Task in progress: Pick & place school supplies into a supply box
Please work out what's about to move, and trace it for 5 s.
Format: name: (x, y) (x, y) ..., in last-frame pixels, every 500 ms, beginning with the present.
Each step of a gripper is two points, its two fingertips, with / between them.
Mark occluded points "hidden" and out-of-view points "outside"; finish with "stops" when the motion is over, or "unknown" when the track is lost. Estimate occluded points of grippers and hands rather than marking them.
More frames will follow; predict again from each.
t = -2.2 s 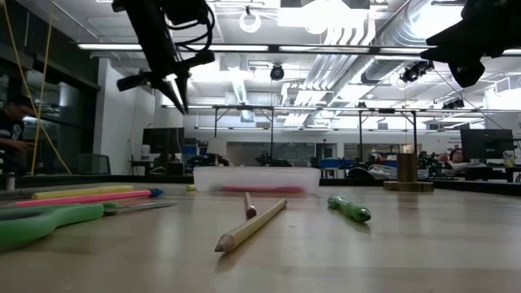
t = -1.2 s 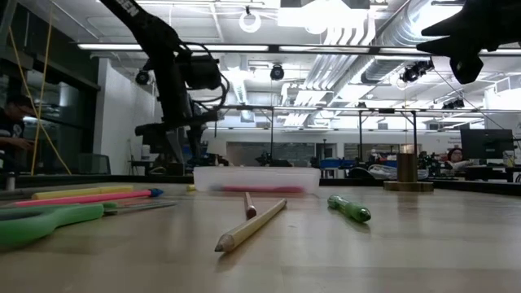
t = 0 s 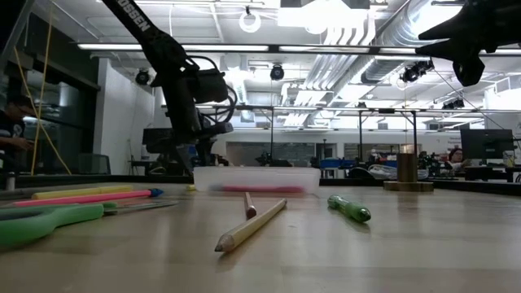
yellow marker: (195, 187) (194, 187) (180, 186) (171, 185) (162, 183) (167, 164) (183, 135) (200, 106) (221, 84) (242, 61) (252, 71)
robot's left gripper: (193, 178)/(209, 175) (191, 193)/(206, 191) (187, 193)/(194, 193) (179, 190)/(183, 191) (168, 184)/(173, 185) (166, 180)/(170, 180) (172, 144)/(177, 144) (217, 105)/(220, 101) (243, 76)/(245, 70) (257, 57)/(259, 50) (260, 57)/(262, 51)

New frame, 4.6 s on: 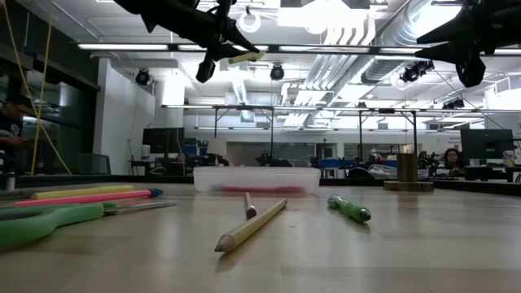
yellow marker: (247, 57) (253, 75) (260, 93) (260, 111) (261, 117) (262, 123) (261, 152) (263, 160) (262, 169) (260, 179) (260, 182)
robot's left gripper: (256, 58)/(259, 52) (264, 55)/(267, 50) (273, 89)/(276, 86) (274, 109)/(277, 108) (277, 114)/(279, 113) (280, 120)/(281, 119) (277, 152)/(279, 152) (279, 161)/(280, 161) (277, 171)/(277, 172) (272, 183)/(272, 184) (276, 182)/(277, 183)

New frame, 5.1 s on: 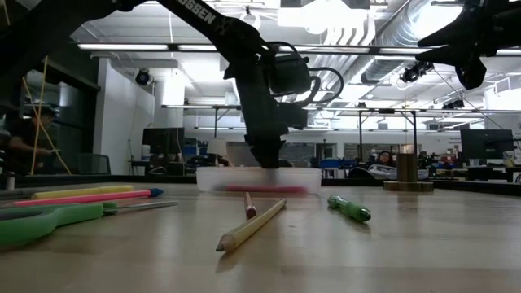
robot's left gripper: (275, 182)/(276, 183) (275, 176)/(278, 179) (268, 151)/(271, 154) (216, 131)/(221, 132) (215, 105)/(224, 102) (208, 84)/(222, 76) (180, 57)/(201, 47) (130, 25)/(158, 13) (35, 14)/outside outside/(12, 84) outside
robot's right gripper: (416, 48)/(415, 57) (416, 48)/(415, 57) (416, 48)/(415, 57) (416, 47)/(415, 57) (417, 46)/(416, 55) (418, 45)/(416, 54) (420, 41)/(418, 51) (420, 41)/(418, 51) (421, 40)/(418, 51) stops

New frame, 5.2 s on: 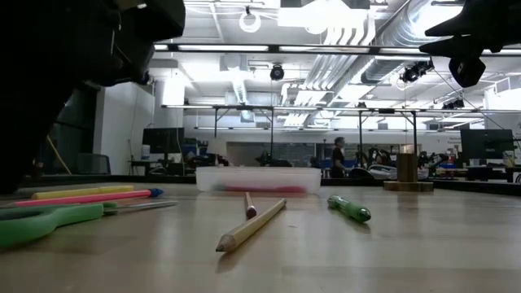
green-handled scissors: (69, 219) (68, 219) (65, 220) (64, 221) (64, 221) (63, 221) (63, 219) (76, 179) (104, 84) (160, 44) (202, 60)
robot's left gripper: outside outside/(42, 223) (32, 189)/(90, 185) outside/(32, 181) outside/(28, 228) outside outside/(4, 262) (44, 203)/(63, 203) (85, 91)/(100, 89) (154, 41)/(163, 39) (197, 71)/(202, 70)

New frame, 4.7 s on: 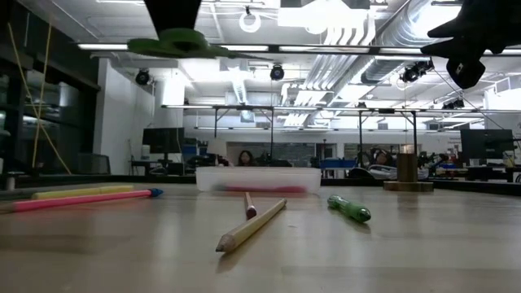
green-handled scissors: (190, 49) (210, 68) (231, 87) (246, 100) (253, 103) (252, 115) (253, 141) (254, 154) (257, 155) (257, 159) (257, 163)
robot's left gripper: (174, 54)/(181, 52) (210, 80)/(214, 80) (222, 94)/(223, 95) (233, 101)/(232, 102) (242, 105)/(241, 106) (242, 118)/(242, 119) (233, 145)/(232, 146) (234, 156)/(232, 157) (234, 156)/(231, 157) (230, 164)/(227, 165) (235, 165)/(233, 166)

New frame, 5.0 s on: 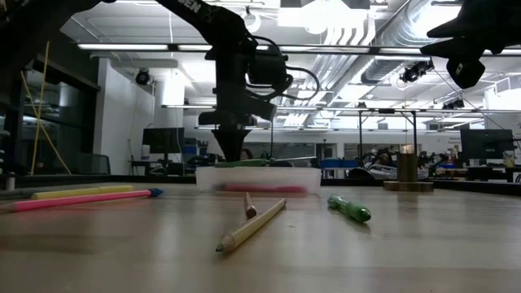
green-handled scissors: (257, 163) (256, 169) (255, 179) (255, 181) stops
robot's left gripper: (235, 165)/(233, 166) (234, 171)/(231, 172) (233, 179)/(230, 180) (237, 178)/(231, 181) (229, 169)/(222, 174) (234, 124)/(231, 126) (230, 77)/(238, 72) (230, 47)/(240, 37) (228, 35)/(241, 23) (212, 38)/(228, 27) (152, 91)/(164, 91)

